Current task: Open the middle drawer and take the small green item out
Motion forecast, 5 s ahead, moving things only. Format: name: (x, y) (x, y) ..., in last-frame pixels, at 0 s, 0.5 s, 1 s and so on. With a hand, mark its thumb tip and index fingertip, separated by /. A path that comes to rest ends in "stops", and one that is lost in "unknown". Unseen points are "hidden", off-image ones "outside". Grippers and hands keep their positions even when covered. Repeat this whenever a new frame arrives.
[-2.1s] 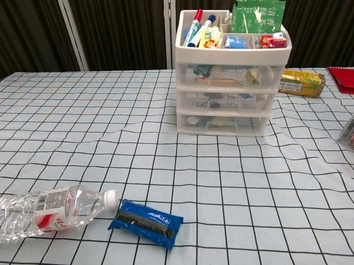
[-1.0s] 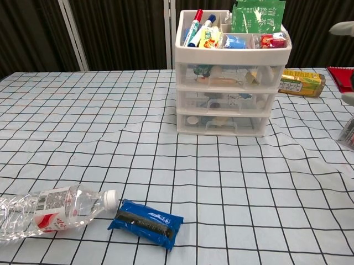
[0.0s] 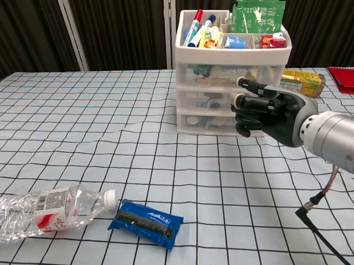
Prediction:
white plastic drawer organizer: (228, 74) (228, 74) (227, 74) (224, 74) (220, 76) stops
clear plastic drawer: (228, 77) (228, 77) (227, 76) (224, 77) (219, 79) (216, 84) (216, 87) stops
small green toy tank: (202, 70) (202, 70) (201, 69) (199, 69) (195, 71) (192, 75) stops
small white ball: (216, 71) (216, 71) (215, 71) (212, 72) (208, 74) (205, 80) (205, 84) stops
right robot hand: (230, 97)/(232, 79) (220, 98)/(222, 81) (214, 98)/(215, 81) (207, 99)/(206, 83) (203, 99)/(199, 85) (200, 107)/(193, 91) (200, 118)/(201, 94) (201, 131)/(197, 87) (220, 123)/(209, 72) (235, 115)/(218, 74) (221, 108)/(207, 77)

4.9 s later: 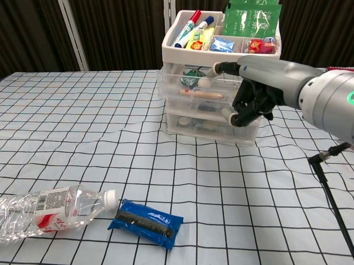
white plastic drawer organizer: (218, 77) (218, 77) (218, 77) (218, 79) (219, 80) (221, 81) (223, 81) (226, 82) stops
clear plastic drawer: (216, 87) (215, 88) (215, 91) (215, 95) (220, 99) (227, 101) (233, 103) (242, 106) (242, 107) (244, 110) (246, 112)
small green toy tank: (192, 78) (191, 78) (191, 84) (191, 89) (193, 94) (197, 97) (202, 99) (208, 103) (209, 105) (211, 109) (212, 112)
small white ball: (205, 83) (204, 85) (204, 91) (204, 95) (207, 100) (212, 104) (226, 109) (259, 111) (258, 112) (245, 116) (235, 120)
right robot hand: (223, 110)/(208, 76) (216, 99)/(202, 84) (215, 99)/(204, 93) (219, 103)/(206, 99) (227, 109)/(213, 105) (236, 112)/(221, 108) (246, 113)/(232, 110) (259, 111)/(247, 113) (256, 114)/(245, 117) (261, 111)/(251, 115) (262, 108)/(251, 108)

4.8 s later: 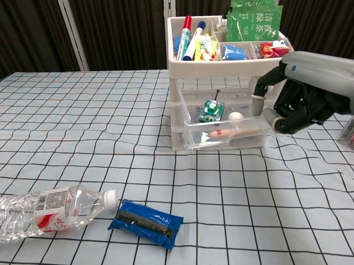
right robot hand: (265, 111)/(256, 115) (257, 102)/(245, 96) (243, 81)/(230, 57) (218, 98)/(208, 71) (218, 106)/(205, 81) (217, 115)/(205, 90) (215, 122)/(202, 94) (213, 123)/(199, 95) (211, 119)/(197, 96) (214, 121)/(201, 99) (214, 125)/(203, 106)

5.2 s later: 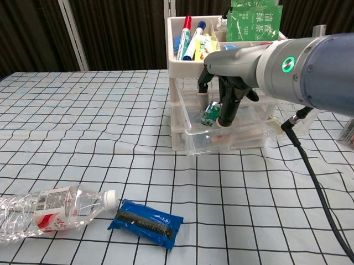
small green toy tank: (212, 114) (214, 112) (218, 100) (239, 68) (284, 41) (351, 26) hidden hidden hidden (343, 169) (344, 172)
small white ball: (235, 124) (245, 123) (251, 121) stops
right robot hand: (213, 126)/(204, 109) (209, 117)/(203, 108) (212, 107)/(207, 99) (233, 74)/(227, 66) (280, 45)/(273, 37) (353, 26)/(344, 18) outside outside outside outside outside

